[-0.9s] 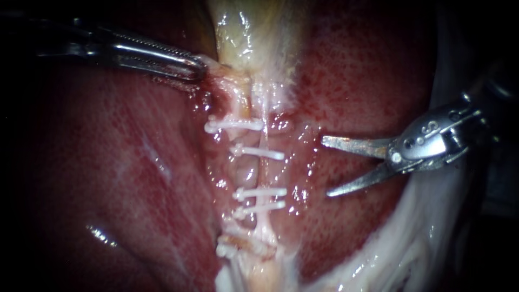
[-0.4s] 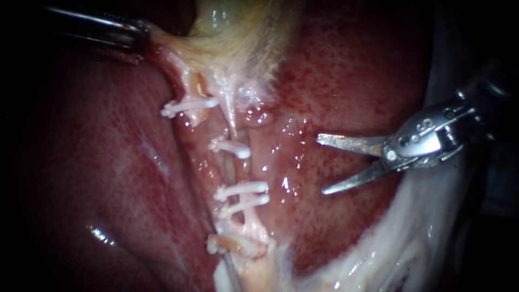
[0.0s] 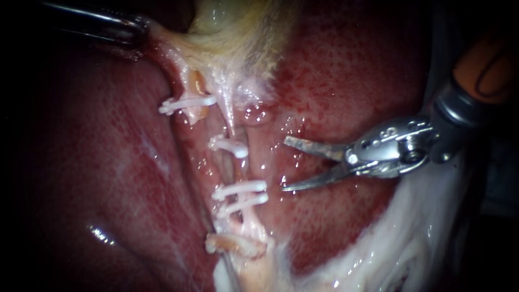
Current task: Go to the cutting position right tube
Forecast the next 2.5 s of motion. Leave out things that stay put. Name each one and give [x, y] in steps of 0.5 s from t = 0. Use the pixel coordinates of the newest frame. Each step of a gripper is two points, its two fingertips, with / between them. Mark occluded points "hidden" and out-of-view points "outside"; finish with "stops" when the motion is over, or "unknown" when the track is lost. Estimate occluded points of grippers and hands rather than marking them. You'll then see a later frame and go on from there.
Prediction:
thin pink tube with white clips: [239, 162] [239, 162] [238, 163] [233, 166] [229, 169] [225, 172]
right gripper: [285, 140]/[281, 189] [247, 151]/[238, 188] [223, 168]/[230, 204] [204, 168]/[214, 204] [185, 168]/[197, 204] [166, 168]/[180, 204]

